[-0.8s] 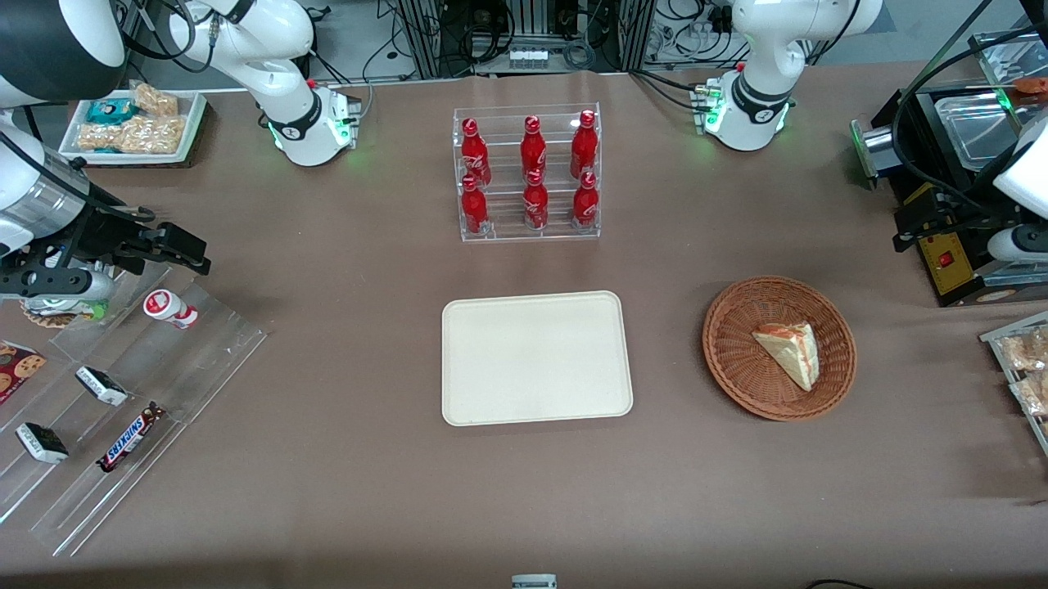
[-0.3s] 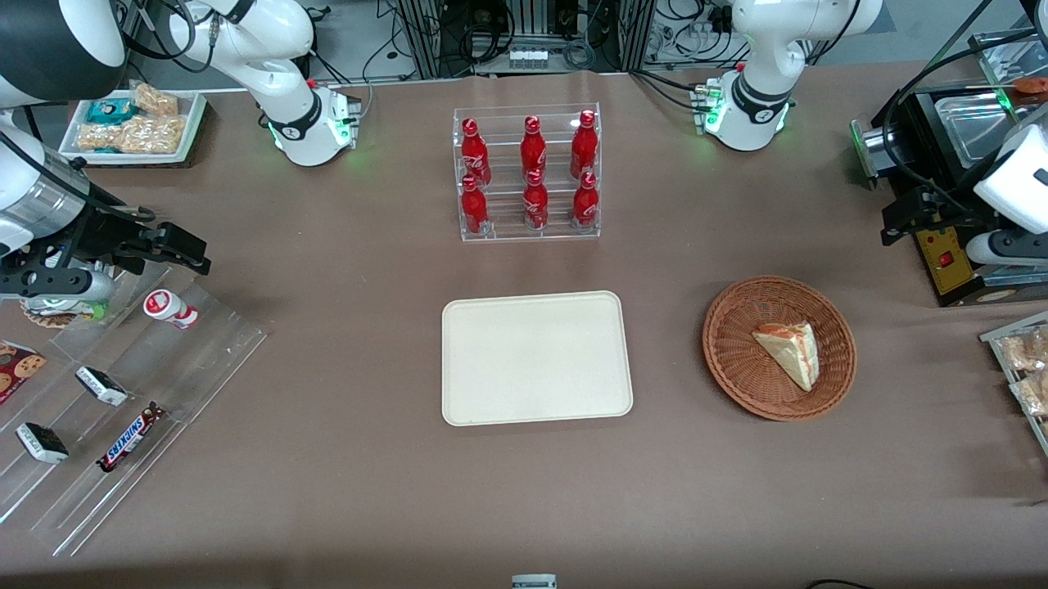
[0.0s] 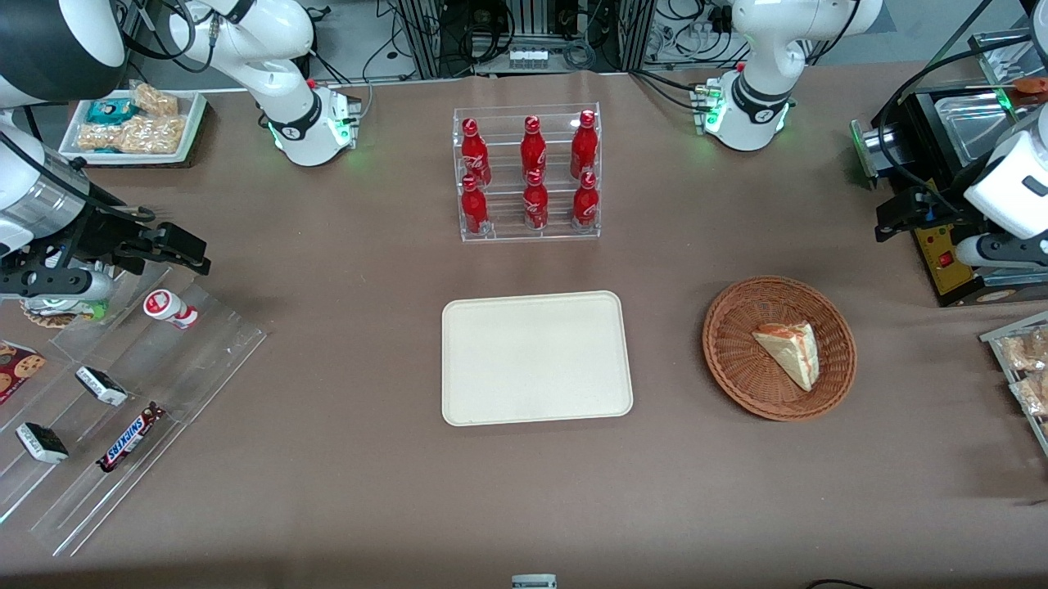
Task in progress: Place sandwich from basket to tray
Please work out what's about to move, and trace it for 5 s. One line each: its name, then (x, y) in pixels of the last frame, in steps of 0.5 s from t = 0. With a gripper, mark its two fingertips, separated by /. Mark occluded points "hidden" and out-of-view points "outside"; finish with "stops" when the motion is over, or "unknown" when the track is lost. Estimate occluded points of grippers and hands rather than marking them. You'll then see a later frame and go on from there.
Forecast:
triangular sandwich: (791, 352) (791, 352) (791, 352) (791, 352) (791, 352) (776, 354) (727, 359) (614, 366) (576, 365) (539, 363) (539, 363)
gripper: (879, 236)/(948, 238) (841, 271)/(901, 272) (803, 306)/(852, 298) (800, 339)/(829, 308) (786, 355)/(809, 324) (793, 349)/(800, 340) (732, 348)/(738, 344) (602, 347)/(610, 345) (554, 348)/(561, 346) (535, 348)/(547, 346) (538, 345)/(583, 335)

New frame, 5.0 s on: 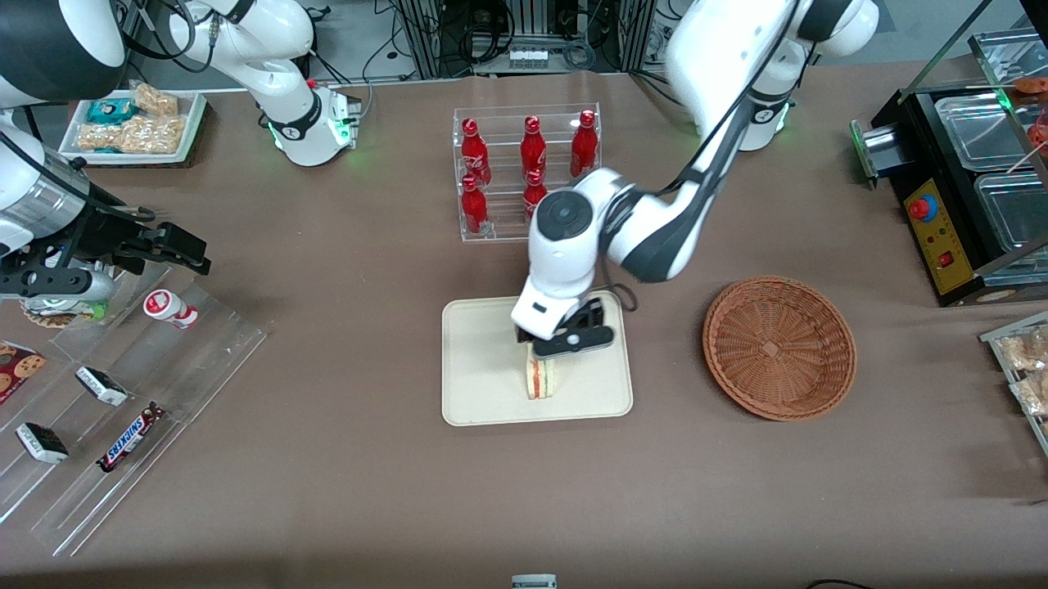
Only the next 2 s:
gripper: (538, 345)/(583, 335) (644, 354)/(693, 330) (745, 336)/(798, 316) (811, 299)/(869, 288) (877, 271)/(943, 273)

